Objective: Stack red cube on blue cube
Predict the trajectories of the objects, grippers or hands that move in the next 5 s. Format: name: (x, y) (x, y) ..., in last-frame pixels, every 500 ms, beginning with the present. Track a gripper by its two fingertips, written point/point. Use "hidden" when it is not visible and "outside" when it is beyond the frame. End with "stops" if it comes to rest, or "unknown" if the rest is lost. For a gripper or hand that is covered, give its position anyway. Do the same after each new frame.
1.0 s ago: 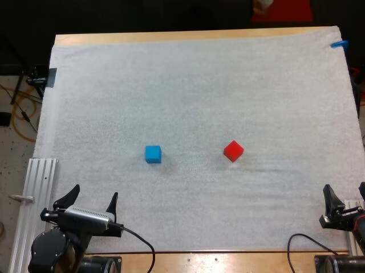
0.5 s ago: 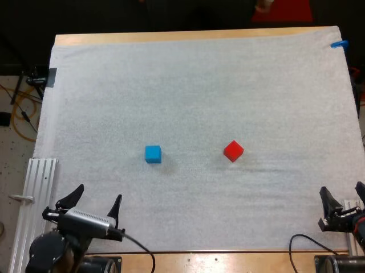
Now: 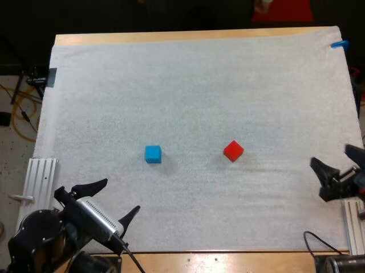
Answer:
red cube: (233, 151) (233, 151) (233, 151) (233, 151) hidden hidden hidden (152, 149) stops
robot's left gripper: (105, 186)/(135, 207) (110, 185)/(139, 207) (110, 185)/(139, 207) (110, 185)/(139, 207) (110, 185)/(139, 207) (96, 188)/(128, 199) (81, 193)/(116, 200) (81, 193)/(116, 200) (81, 193)/(115, 200) (81, 193)/(115, 200) (82, 182)/(117, 189)
robot's right gripper: (314, 164)/(346, 143) (271, 127)/(293, 102) (238, 140)/(252, 117) (228, 154)/(240, 132) (230, 154)/(237, 142) (205, 135)/(211, 121) (151, 139)/(155, 123) (149, 152)/(152, 138) (148, 154)/(152, 138) (148, 153)/(153, 137) (147, 132)/(154, 114)

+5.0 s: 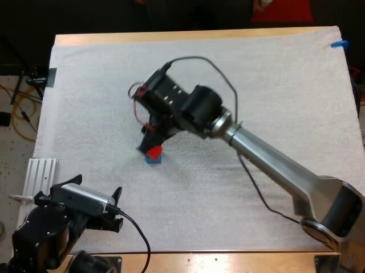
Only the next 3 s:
robot's left gripper: (82, 182)/(117, 189) (74, 165)/(112, 171) (72, 137)/(109, 139) (50, 158)/(90, 160) (72, 193)/(107, 198) (83, 189)/(116, 193) (83, 189)/(116, 193)
robot's right gripper: (147, 132)/(154, 114) (200, 83)/(213, 68) (314, 105)/(335, 97) (361, 146)/outside (348, 183)/outside (337, 189)/(359, 184) (337, 189)/(359, 184)

